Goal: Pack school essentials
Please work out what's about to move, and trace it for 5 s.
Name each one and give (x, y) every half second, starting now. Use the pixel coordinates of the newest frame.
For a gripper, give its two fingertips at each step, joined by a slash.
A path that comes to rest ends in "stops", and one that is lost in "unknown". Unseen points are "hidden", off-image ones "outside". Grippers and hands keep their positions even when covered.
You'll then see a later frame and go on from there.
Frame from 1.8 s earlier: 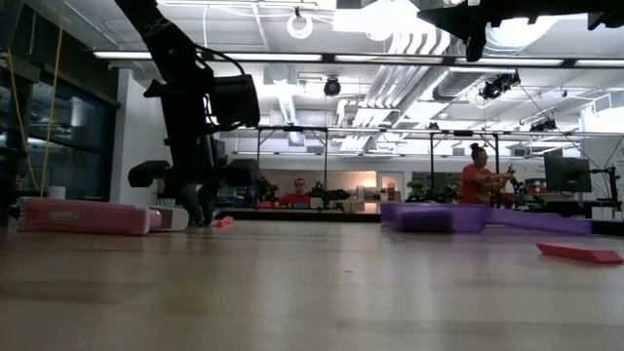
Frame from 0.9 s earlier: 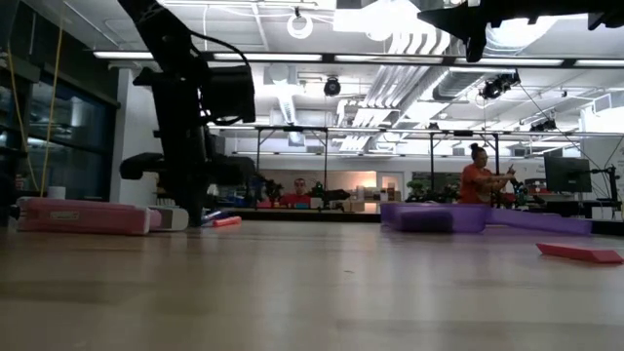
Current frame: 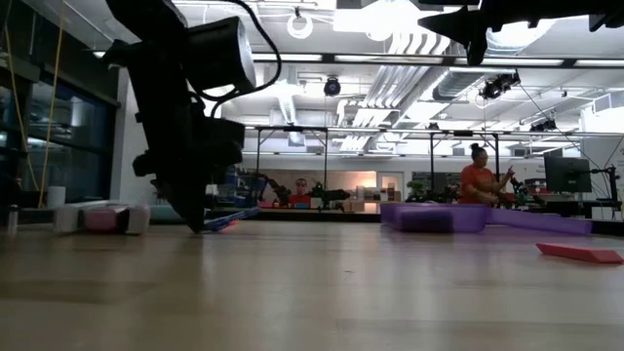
blue pen: (229, 219) (242, 225) (247, 227) (247, 227) (247, 227) (251, 155) (255, 82) (250, 10) (259, 3) (281, 4) (290, 3)
robot's left gripper: (200, 232)/(200, 232) (221, 215)/(221, 215) (250, 191)/(255, 190) (245, 222)/(263, 222) (248, 232)/(259, 233) (249, 222)/(249, 222) (271, 79)/(271, 79) outside outside outside outside
robot's right gripper: (417, 3)/(416, 23) (417, 3)/(416, 23) (417, 7)/(417, 26) (417, 9)/(417, 28) (417, 9)/(417, 28) (417, 9)/(416, 28) (416, 10)/(416, 29) (415, 11)/(414, 30) (396, 1)/(395, 22) outside outside

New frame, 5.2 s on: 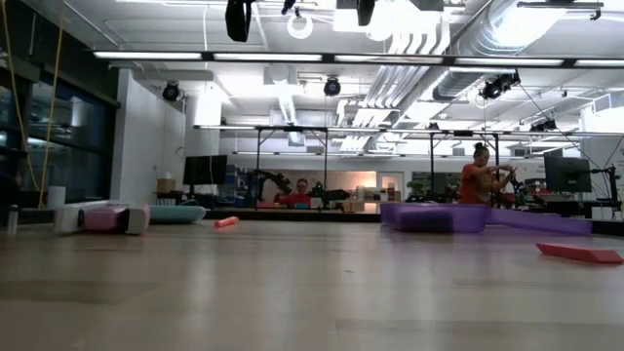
blue pen: (290, 3) (340, 8) (390, 13) (421, 31) (423, 70) (425, 108) (441, 171) (442, 201) (443, 210) (444, 211) (444, 217)
robot's right gripper: outside outside outside outside outside (412, 87)/(413, 87) (428, 172)/(428, 172) (433, 199)/(434, 199) (437, 200)/(439, 200) (437, 200)/(439, 200) (431, 199)/(445, 201)

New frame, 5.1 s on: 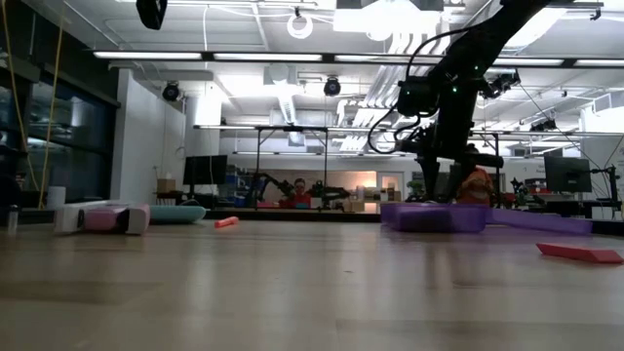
pink eraser: (579, 253) (579, 253) (579, 253) (579, 253) (579, 253) (579, 253) (579, 253) (579, 253) (579, 253) (579, 253) (569, 245)
robot's right gripper: (431, 199)/(446, 201) (422, 113)/(431, 121) outside outside outside (525, 96)/(543, 119) (551, 211)/(582, 220) (537, 229)/(569, 231) (552, 248)/(584, 247) (558, 247)/(571, 247) (556, 247)/(571, 247)

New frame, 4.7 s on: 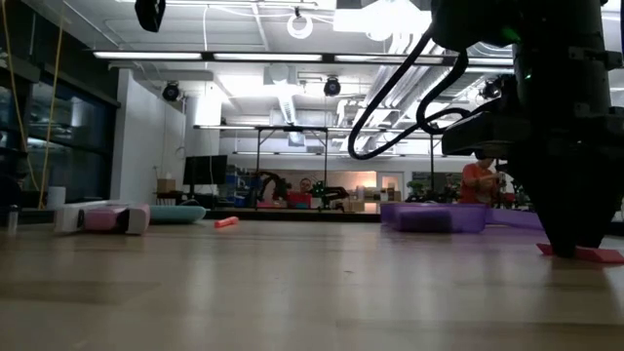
pink eraser: (579, 253) (562, 239) (544, 224) (504, 162) hidden hidden hidden (417, 123) (439, 184) (444, 211) (443, 217)
robot's right gripper: (559, 247)/(569, 247) (556, 248)/(571, 247) (556, 247)/(570, 247) (498, 159)/(503, 163) (367, 35)/(368, 44) outside outside (393, 92)/(398, 96) (437, 187)/(444, 187) (437, 212)/(444, 212) (438, 219)/(445, 219)

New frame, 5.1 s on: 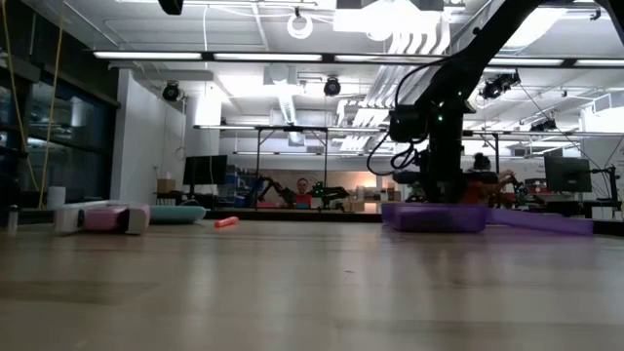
robot's right gripper: (438, 220)/(445, 220) (438, 220)/(450, 220) (415, 159)/(431, 163) outside outside outside outside outside outside outside outside

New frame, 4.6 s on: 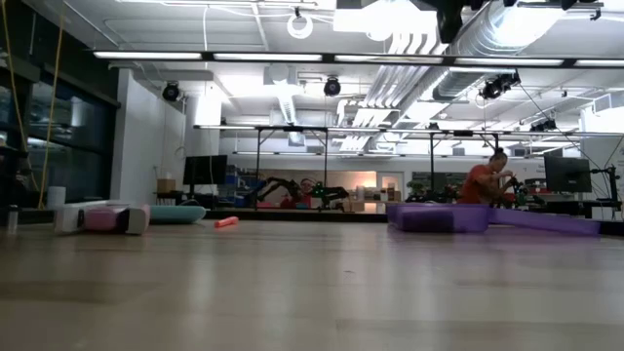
dark grey pen: hidden hidden hidden hidden hidden hidden hidden hidden hidden (209, 12) (262, 5)
robot's right gripper: outside outside (397, 3)/(397, 3) (397, 3)/(397, 3) (397, 3)/(397, 3) (397, 3)/(397, 3) (397, 3)/(397, 3) (398, 6)/(398, 6) (398, 7)/(398, 7) (398, 7)/(398, 7) outside

